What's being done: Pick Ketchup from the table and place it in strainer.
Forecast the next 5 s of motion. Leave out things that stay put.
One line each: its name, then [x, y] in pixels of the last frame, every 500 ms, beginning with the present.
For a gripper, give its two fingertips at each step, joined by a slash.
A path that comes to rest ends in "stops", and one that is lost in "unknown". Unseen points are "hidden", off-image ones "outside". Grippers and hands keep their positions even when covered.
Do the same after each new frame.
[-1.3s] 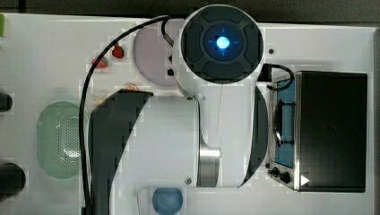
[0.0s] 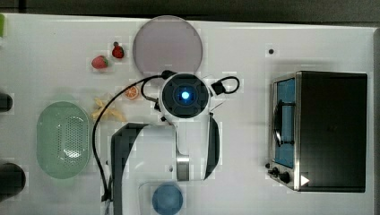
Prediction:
red ketchup bottle: hidden hidden hidden [176, 123] [176, 122] [176, 119] [154, 113] [111, 132] [68, 139] stops
robot gripper: [164, 107]/[200, 106] [163, 117]/[196, 115] [164, 122]/[191, 120] [166, 123]/[187, 122] [166, 123]/[186, 121] [165, 122]/[187, 120] [144, 120]/[167, 115] [99, 134]/[123, 132] [57, 144]/[80, 142] [58, 145]/[80, 143] [70, 140]/[96, 141]

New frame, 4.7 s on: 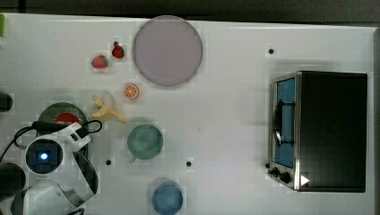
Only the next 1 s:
robot gripper: [59, 146]/[80, 144] [78, 136]/[108, 139] [98, 126]/[137, 133]

